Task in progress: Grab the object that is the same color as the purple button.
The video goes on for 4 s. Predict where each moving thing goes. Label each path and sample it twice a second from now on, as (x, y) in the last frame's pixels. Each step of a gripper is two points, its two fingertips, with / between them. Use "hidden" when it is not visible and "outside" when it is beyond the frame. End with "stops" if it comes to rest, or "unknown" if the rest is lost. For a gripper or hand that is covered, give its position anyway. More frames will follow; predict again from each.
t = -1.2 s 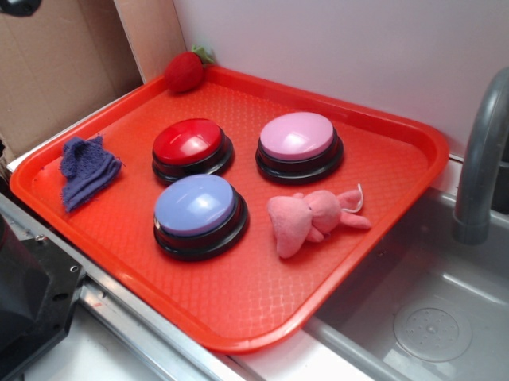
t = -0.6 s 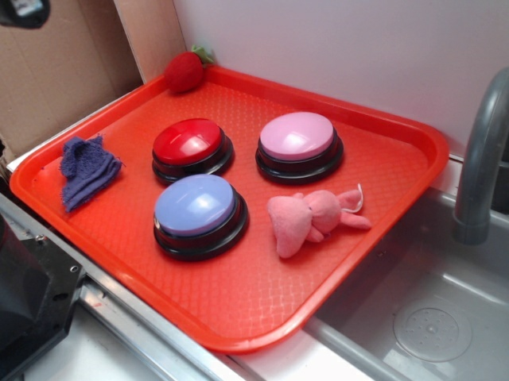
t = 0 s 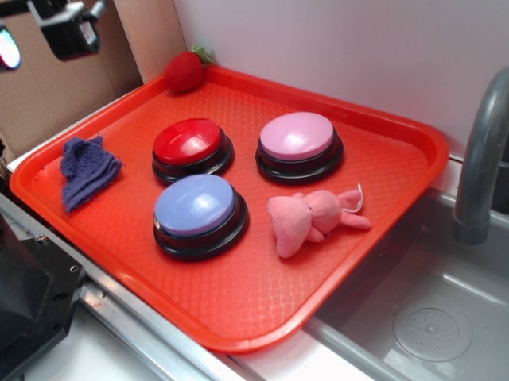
purple cloth: (88, 171) (88, 171) (87, 171) (87, 171) (89, 170) (89, 168) (77, 144) (90, 113) (97, 95)
robot's right gripper: (15, 70)/(79, 57) (49, 122)/(109, 103) (62, 155)/(115, 133) (67, 174)/(116, 151) (78, 169)/(111, 152) (87, 164)/(108, 155) (90, 135)/(111, 130) (107, 101)/(125, 103) (117, 101)/(132, 107)

